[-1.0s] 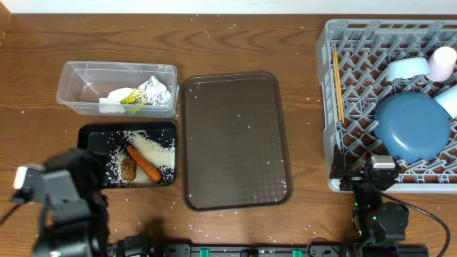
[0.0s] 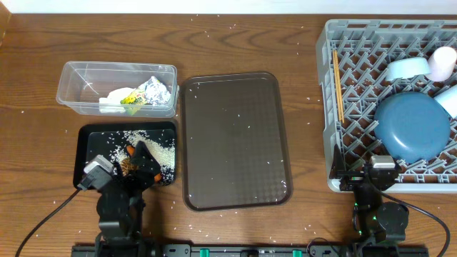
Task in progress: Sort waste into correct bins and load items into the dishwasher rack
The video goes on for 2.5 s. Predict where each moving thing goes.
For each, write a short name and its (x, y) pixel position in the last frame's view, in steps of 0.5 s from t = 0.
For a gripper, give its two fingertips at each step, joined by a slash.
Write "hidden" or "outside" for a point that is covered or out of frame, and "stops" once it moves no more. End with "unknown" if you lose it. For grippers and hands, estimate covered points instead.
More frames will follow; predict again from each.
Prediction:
robot's left gripper: (118, 159)/(142, 141) (115, 147)/(146, 138) (119, 148)/(154, 142) stops

